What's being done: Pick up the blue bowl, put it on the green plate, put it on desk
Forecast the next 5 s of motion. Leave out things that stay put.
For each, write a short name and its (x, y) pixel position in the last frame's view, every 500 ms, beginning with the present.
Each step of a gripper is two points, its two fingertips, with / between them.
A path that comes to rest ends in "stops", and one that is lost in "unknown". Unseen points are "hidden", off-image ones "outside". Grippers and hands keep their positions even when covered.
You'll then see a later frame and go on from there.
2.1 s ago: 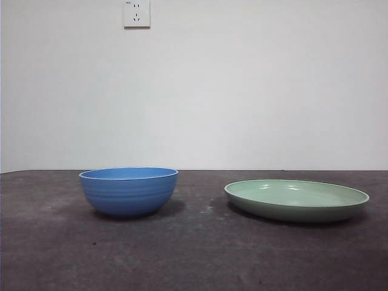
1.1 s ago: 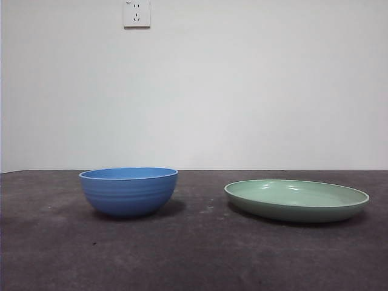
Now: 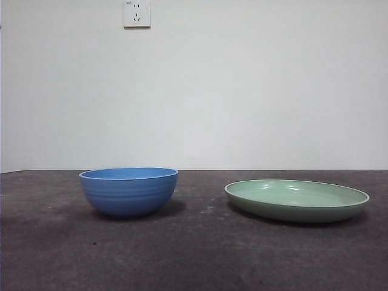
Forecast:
blue bowl: (129, 192) (129, 192) (129, 192) (129, 192) (129, 192) (129, 192) (127, 191) (131, 180) (179, 119) (232, 122) (275, 156)
left gripper: outside (19, 18)/(41, 9) (37, 31)/(83, 13) (46, 100)/(96, 77) (69, 147)/(116, 136) (75, 182)/(114, 175) (87, 184)/(97, 184) (92, 173)/(99, 174) (138, 115)/(144, 114) (191, 121)/(196, 119) (232, 154)/(238, 152)

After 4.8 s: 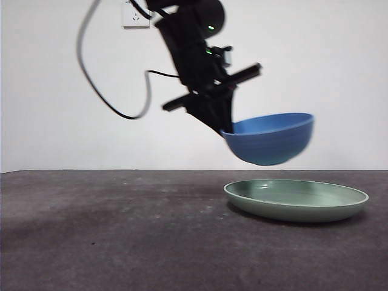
blue bowl: (268, 139) (283, 177) (290, 186) (292, 186) (292, 186) (292, 186) (292, 186) (292, 186) (292, 186) (293, 186) (290, 184)
left gripper: (225, 137)/(231, 135) (241, 173)/(246, 172) (245, 178)/(256, 171) (223, 173)/(264, 167) outside outside (108, 61)/(137, 7) stops
right gripper: outside outside outside outside outside outside outside (375, 107)/(387, 121) (355, 159)/(384, 171) (351, 194)/(368, 199) (350, 193)/(358, 194)

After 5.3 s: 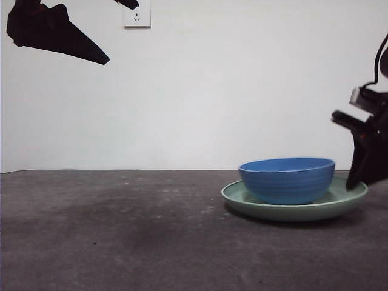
blue bowl: (287, 182) (269, 135) (210, 140) (193, 176) (193, 186) stops
green plate: (295, 198) (273, 151) (213, 158) (196, 194) (196, 202) stops
left gripper: (107, 62)/(136, 7) (107, 62)/(136, 7) (107, 62)/(136, 7) (105, 63)/(134, 9) (103, 65)/(132, 10) (101, 67)/(130, 11) (101, 67)/(130, 11) (98, 70)/(127, 13) (102, 60)/(120, 26) (107, 48)/(113, 41) (107, 47)/(113, 41)
right gripper: (348, 188)/(356, 189) (327, 144)/(334, 145) (271, 149)/(278, 151) (255, 185)/(261, 187) (255, 172)/(271, 178) (262, 133)/(287, 146) (295, 58)/(320, 78) (330, 39)/(354, 68) (333, 45)/(349, 63) (338, 50)/(344, 57) (336, 50)/(343, 56)

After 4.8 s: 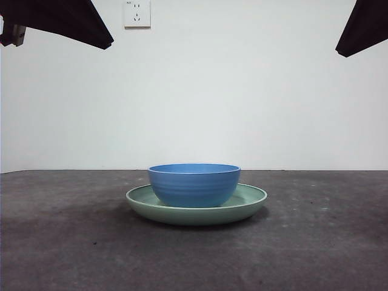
right gripper: (336, 50)/(343, 56) (336, 50)/(343, 56) (336, 50)/(343, 56) (336, 50)/(343, 56) (336, 50)/(343, 56) (336, 50)/(343, 56) (336, 50)/(343, 56) (336, 50)/(343, 56) (339, 43)/(346, 49) (353, 4)/(360, 10) outside

